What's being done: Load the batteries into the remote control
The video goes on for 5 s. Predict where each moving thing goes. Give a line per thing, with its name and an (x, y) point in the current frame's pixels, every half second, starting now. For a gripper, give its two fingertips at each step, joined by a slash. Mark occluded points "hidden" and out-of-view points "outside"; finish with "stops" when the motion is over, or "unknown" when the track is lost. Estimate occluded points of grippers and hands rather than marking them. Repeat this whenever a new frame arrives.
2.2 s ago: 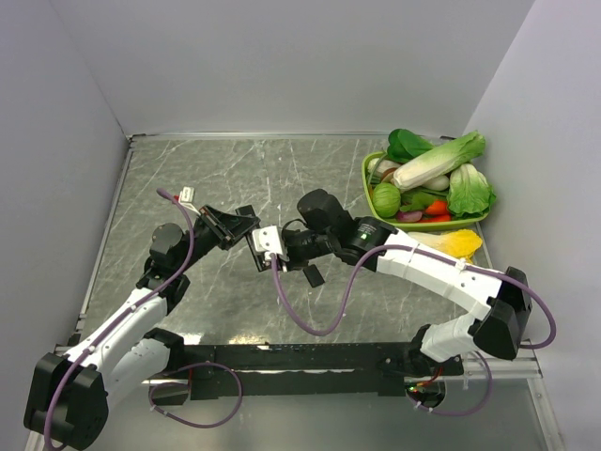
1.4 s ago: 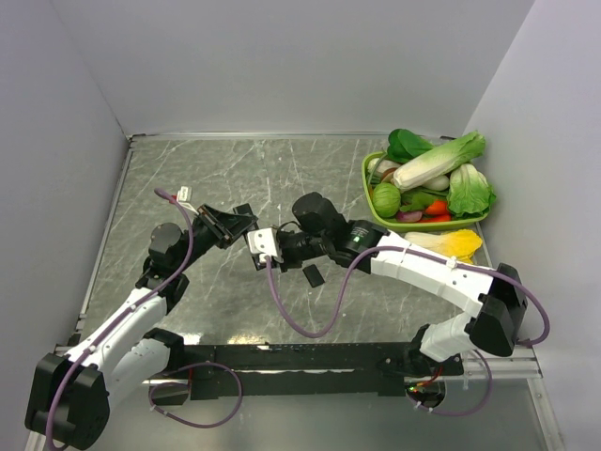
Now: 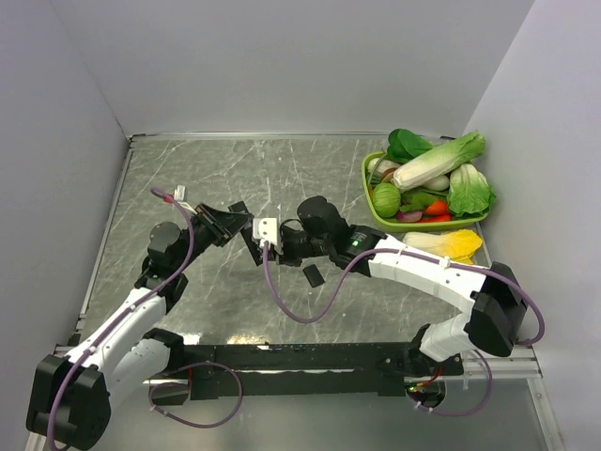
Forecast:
black remote control: (250, 233) (249, 233) (247, 232) (246, 231) (245, 232) (245, 232) (231, 241) (224, 253) stops
robot's left gripper: (250, 216)/(252, 215) (249, 216)/(250, 215) (247, 213)/(248, 213) (247, 213)/(248, 212) (246, 214)/(247, 213) (245, 214)/(246, 213) (228, 218)/(230, 217) (217, 240)/(219, 239) stops
robot's right gripper: (263, 256)/(264, 250) (266, 260)/(273, 236) (262, 249)/(275, 235) (257, 255)/(269, 245) (256, 253)/(263, 248) (258, 251)/(262, 248) (261, 237)/(275, 227) (276, 232)/(287, 223) (277, 230)/(285, 222) (282, 230)/(283, 229) (324, 242)/(324, 242)

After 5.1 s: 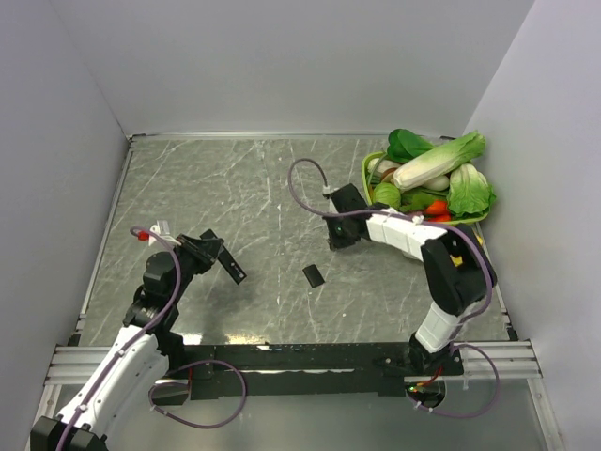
robot's right gripper: (333, 247)/(333, 247) (338, 265)/(341, 265) (329, 271)/(336, 271) (322, 271)/(332, 270) (326, 271)/(341, 269) (321, 270)/(336, 269) (314, 269)/(329, 267) (307, 263)/(323, 261) (311, 251)/(322, 243) (326, 253)/(331, 244) (320, 260)/(324, 251)

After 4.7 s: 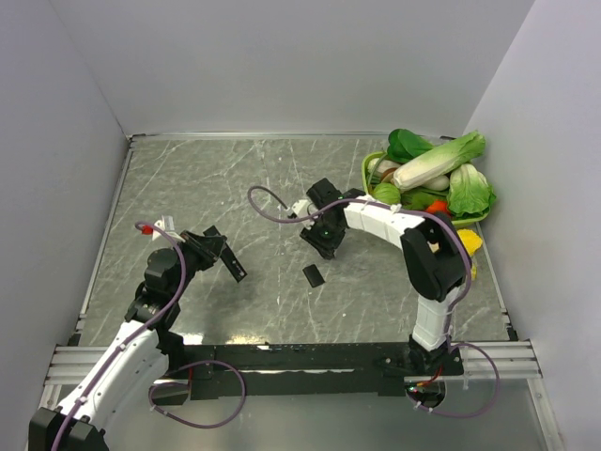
black remote control: (225, 254) (225, 253) (225, 252) (230, 247) (235, 242) (237, 237) stops
small dark battery: (330, 256) (330, 258) (330, 259) hidden hidden hidden hidden hidden hidden hidden (252, 254)
robot's left gripper: (221, 238)/(223, 237) (221, 237)/(224, 236) (221, 236)/(224, 234) (227, 231)/(229, 230) (233, 223)/(234, 222) (234, 218)/(235, 218) (234, 217)/(234, 216) (234, 216)/(234, 216) (233, 216)/(234, 216) (233, 216)/(234, 216) (238, 220)/(239, 219)
robot's right gripper: (323, 257)/(328, 248) (320, 260)/(324, 253) (322, 257)/(322, 255) (306, 233)/(307, 232) (265, 216)/(266, 215) (245, 229)/(246, 228) (243, 239)/(244, 237) (240, 243)/(241, 242) (242, 245)/(243, 243) (240, 250)/(247, 239) (251, 243)/(255, 223)

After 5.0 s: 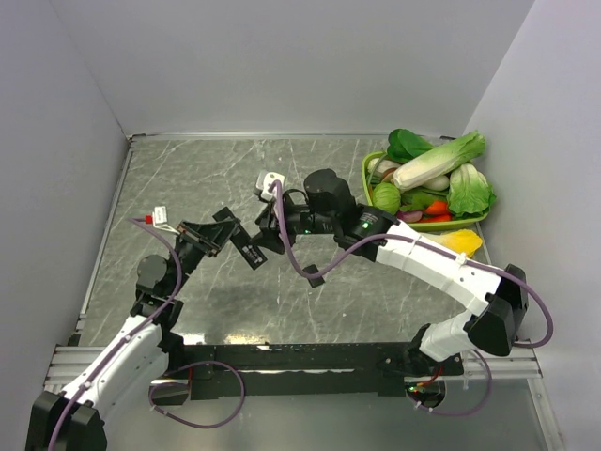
black remote control: (239, 239) (245, 240) (250, 241) (252, 241) (252, 241) (252, 241) (252, 242) (250, 240) stops
robot's left gripper: (237, 220)/(238, 219) (247, 223)/(248, 222) (251, 222)/(252, 222) (253, 222)/(254, 222) (253, 221)/(254, 221) (253, 221)/(254, 221) (253, 222)/(253, 222) (251, 221)/(252, 221) (248, 219)/(249, 219) stops
robot's right gripper: (250, 242)/(255, 223) (262, 257)/(259, 238) (258, 257)/(255, 242) (254, 256)/(251, 243) (254, 256)/(251, 247) (253, 257)/(252, 252) (254, 258)/(253, 255) (253, 255)/(253, 250) (252, 257)/(252, 246) (256, 264)/(256, 246) (257, 251)/(269, 219)

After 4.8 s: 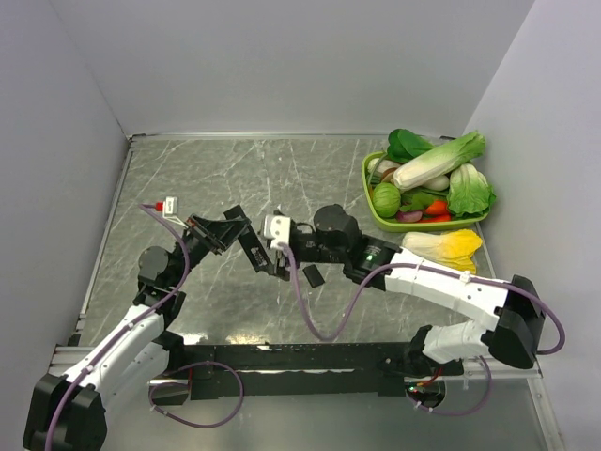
robot's right gripper: (254, 266)/(258, 233) (256, 245)/(272, 224) (248, 250)/(261, 238) (248, 245)/(259, 236) (250, 245)/(258, 238) (252, 251)/(257, 244) (252, 252)/(258, 244) (248, 244)/(256, 233) (248, 241)/(255, 234) (249, 245)/(252, 240) (250, 247)/(252, 244)

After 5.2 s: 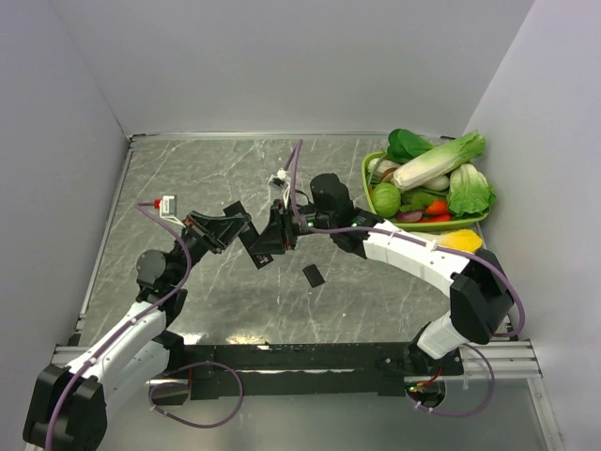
black remote control: (248, 235) (248, 235) (246, 235) (243, 234) (244, 229) (229, 245) (190, 245) (165, 248) (167, 253) stops
small dark battery: (261, 256) (258, 252) (257, 252) (258, 257) (256, 303) (255, 295) (255, 295) (255, 295) hidden hidden hidden
robot's left gripper: (248, 214)/(248, 215) (248, 215)/(248, 215) (245, 213)/(246, 214) (243, 212)/(243, 213) (241, 213)/(242, 212) (225, 230)/(227, 229) (179, 228)/(182, 226) (155, 233)/(158, 231) (156, 237)/(159, 235) stops
robot's right gripper: (251, 251)/(253, 247) (256, 262)/(258, 256) (259, 268)/(261, 261) (262, 263)/(266, 253) (278, 250)/(288, 244) (280, 278)/(293, 266) (269, 289)/(272, 267) (263, 293)/(255, 272) (261, 303)/(251, 288) (258, 306)/(250, 294) (255, 300)/(255, 300)

